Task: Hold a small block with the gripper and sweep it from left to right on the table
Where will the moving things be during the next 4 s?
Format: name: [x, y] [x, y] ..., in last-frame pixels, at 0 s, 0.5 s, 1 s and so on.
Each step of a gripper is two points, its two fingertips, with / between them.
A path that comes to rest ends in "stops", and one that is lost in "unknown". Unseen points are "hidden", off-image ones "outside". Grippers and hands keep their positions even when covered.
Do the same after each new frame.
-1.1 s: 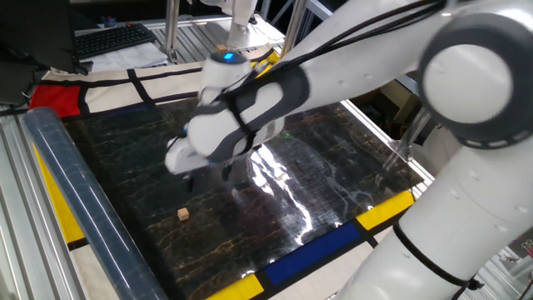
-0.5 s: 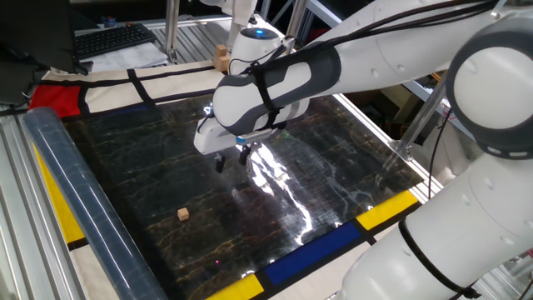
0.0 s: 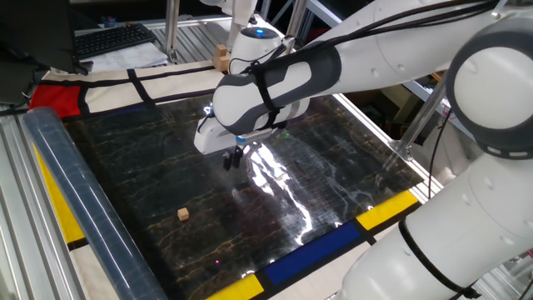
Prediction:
robot gripper: [227, 169]/[236, 167] [229, 168]/[234, 167] [232, 163]/[236, 162] [236, 158]/[241, 157] [248, 146]/[252, 145] [257, 136]/[261, 135] [259, 129]/[263, 129] stops

